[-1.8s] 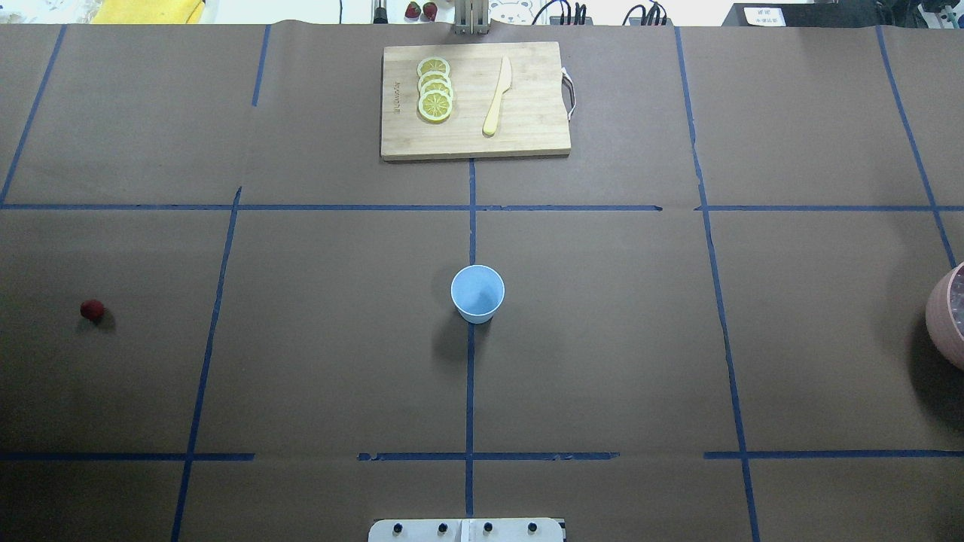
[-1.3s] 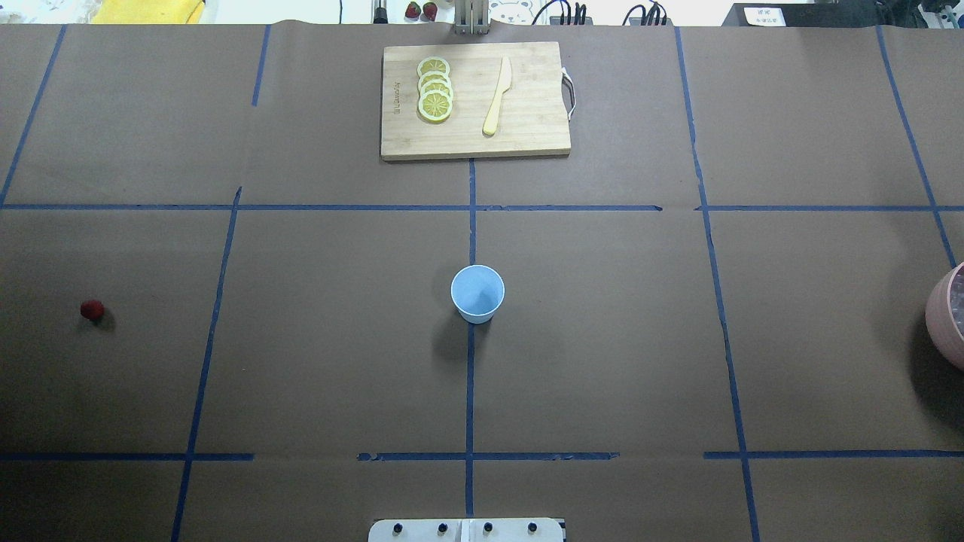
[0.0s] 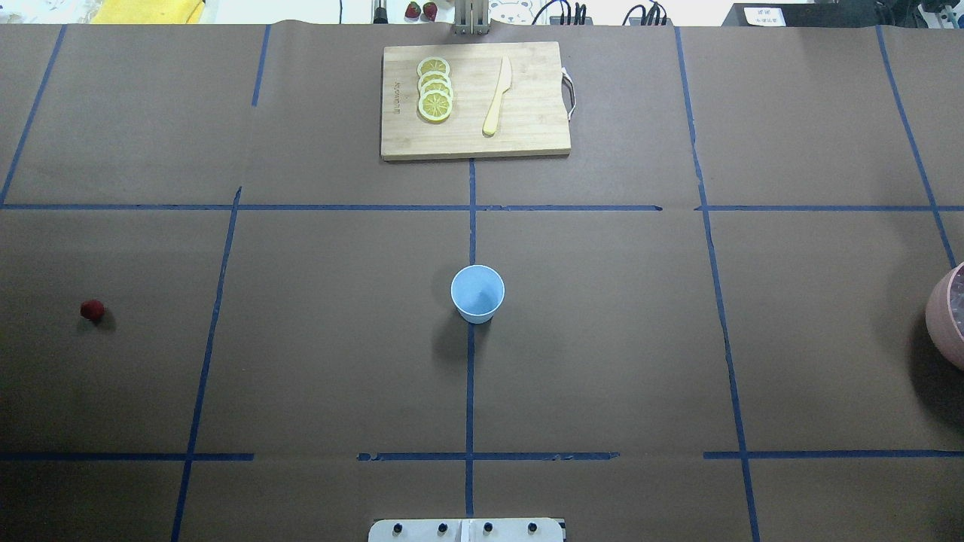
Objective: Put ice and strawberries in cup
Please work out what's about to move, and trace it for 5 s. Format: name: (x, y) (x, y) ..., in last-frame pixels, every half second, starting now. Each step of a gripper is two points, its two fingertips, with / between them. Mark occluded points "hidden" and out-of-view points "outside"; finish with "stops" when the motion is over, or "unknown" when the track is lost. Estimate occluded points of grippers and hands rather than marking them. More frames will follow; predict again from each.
clear ice cube: hidden hidden hidden hidden (847, 133) (703, 195) (559, 257) (506, 280) (484, 280) (476, 286) (482, 300)
black robot gripper: outside outside outside outside (845, 144)/(857, 137) (698, 203)/(713, 199) (551, 262)/(570, 260) (495, 286)/(516, 285) (475, 285)/(495, 285) (466, 289)/(487, 289) (458, 280)/(509, 277)

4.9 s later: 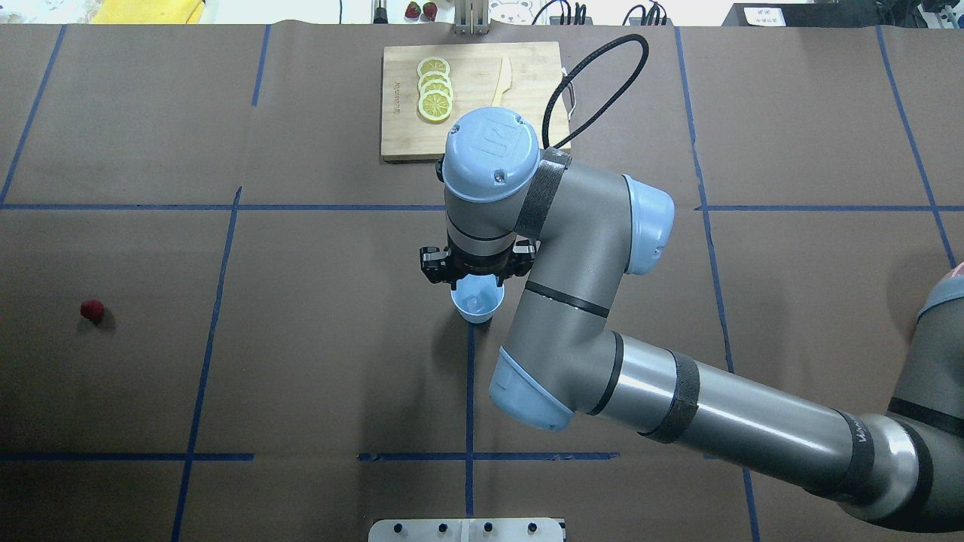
black robot gripper: (453, 288)/(500, 285) (474, 253)/(543, 251) (570, 229)/(641, 221) (684, 218)/(755, 199) (845, 224)/(896, 206) (952, 248)/(962, 239) outside outside outside outside outside

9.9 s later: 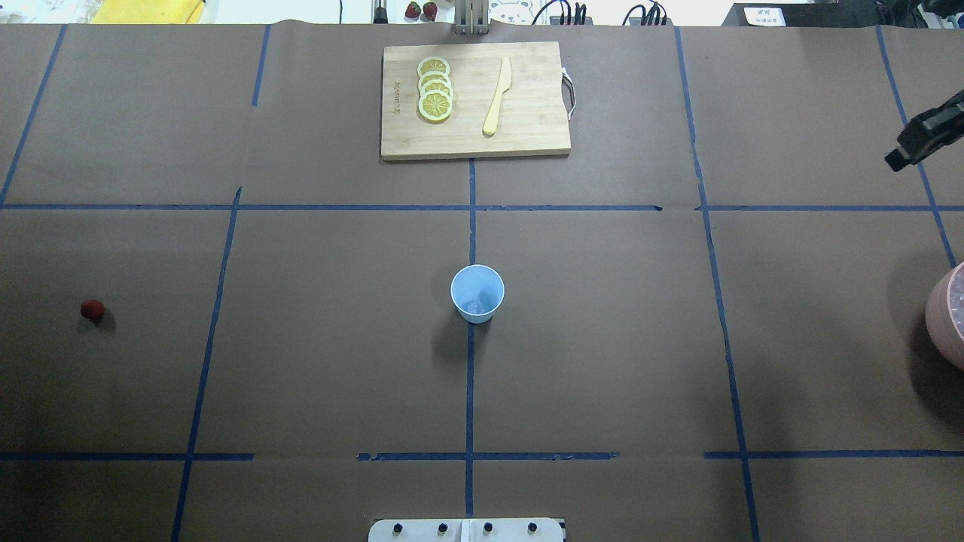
clear ice cube: (901, 157) (732, 181) (617, 221) (547, 250) (496, 274) (482, 287) (480, 290) (473, 294) stops
black robot gripper: (893, 167)/(910, 160) (722, 187)/(742, 183) (606, 224)/(627, 223) (536, 254)/(557, 253) (486, 278)/(507, 278) (472, 292)/(493, 292) (468, 293)/(492, 293) (457, 289)/(501, 287) (545, 259)/(602, 252) (633, 229)/(702, 217) (760, 217)/(830, 201)

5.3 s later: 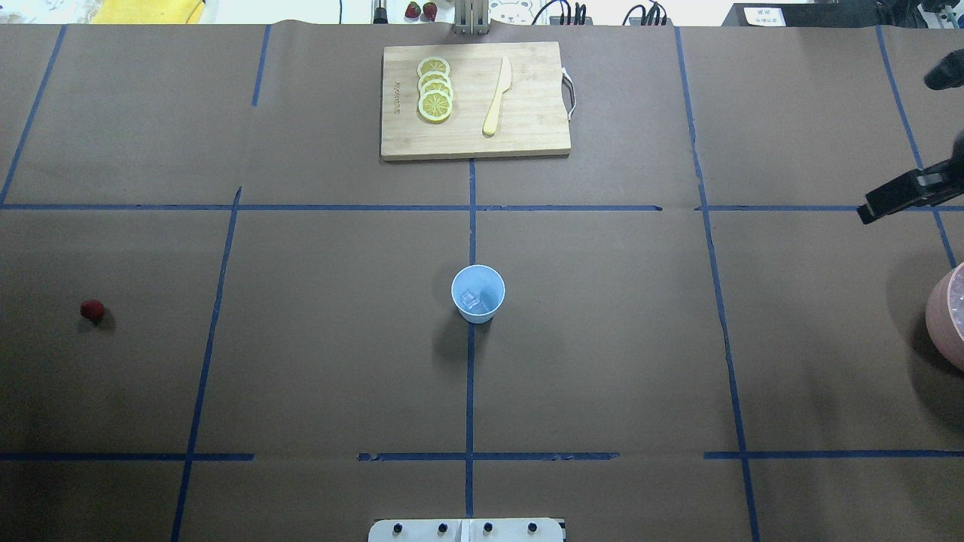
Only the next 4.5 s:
black robot gripper: (865, 221)/(928, 203) (958, 253)/(962, 244) outside outside outside outside outside outside outside outside

